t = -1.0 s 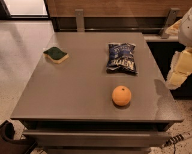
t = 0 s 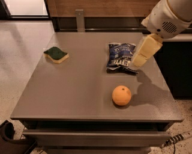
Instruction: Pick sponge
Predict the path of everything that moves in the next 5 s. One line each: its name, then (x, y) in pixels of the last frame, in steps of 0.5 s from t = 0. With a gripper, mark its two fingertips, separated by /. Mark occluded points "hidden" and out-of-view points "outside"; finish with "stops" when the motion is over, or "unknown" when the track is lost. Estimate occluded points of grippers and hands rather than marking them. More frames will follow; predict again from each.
green and yellow sponge: (56, 55) (56, 55) (56, 55) (56, 55) (56, 55) (56, 55) (56, 55) (55, 55) (54, 54) (52, 55) (52, 51)
robot gripper: (132, 68)/(142, 23) (100, 57)/(122, 21) (83, 58)/(110, 28) (78, 56)/(103, 29) (72, 55)/(95, 30) (64, 56)/(85, 33) (51, 62)/(70, 39) (44, 67)/(61, 44) (46, 63)/(54, 49) (46, 62)/(53, 51) (48, 58)/(54, 48)

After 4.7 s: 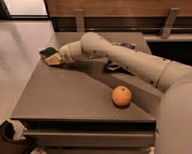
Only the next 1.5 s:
green and yellow sponge: (51, 55) (53, 50) (54, 44) (56, 41)
robot gripper: (46, 62)/(52, 52) (49, 56)/(54, 46) (51, 51)/(57, 41) (52, 48)/(58, 37)

